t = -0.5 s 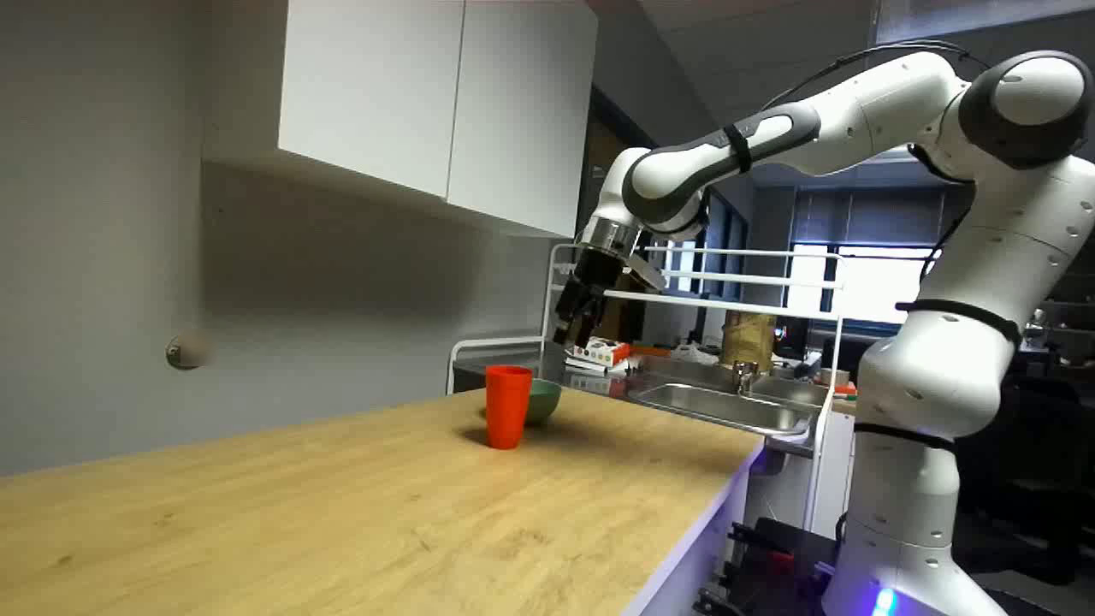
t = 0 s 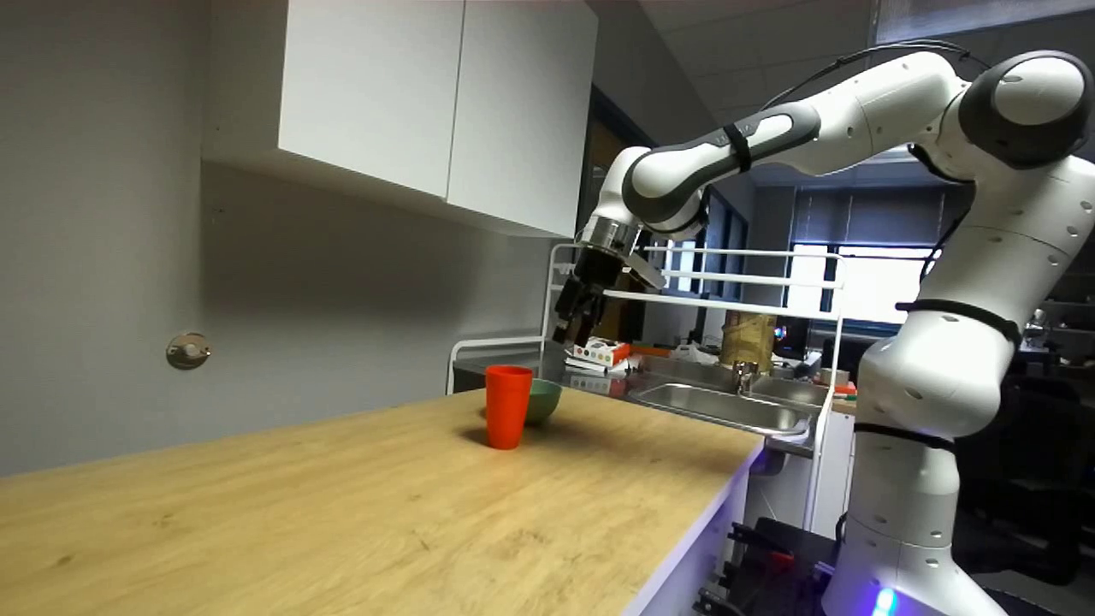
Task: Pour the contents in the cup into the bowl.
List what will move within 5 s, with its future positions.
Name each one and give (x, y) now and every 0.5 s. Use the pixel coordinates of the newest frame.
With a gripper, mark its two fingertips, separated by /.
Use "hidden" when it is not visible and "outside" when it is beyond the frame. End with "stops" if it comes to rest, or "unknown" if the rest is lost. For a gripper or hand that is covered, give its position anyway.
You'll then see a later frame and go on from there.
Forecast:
red plastic cup: (506, 406) (506, 406) (506, 406) (506, 406) (504, 406) (495, 407) (482, 395) (477, 360) (486, 335) (492, 336) (495, 345)
gripper: (579, 344)/(559, 341) (579, 344)/(559, 341) (558, 343)/(538, 341) (522, 358)/(503, 360) (498, 376)/(478, 381) (483, 394)/(473, 398) (476, 385)/(475, 385) (471, 341)/(470, 341) (485, 318)/(484, 317) (496, 319)/(496, 318) (502, 329)/(502, 327)

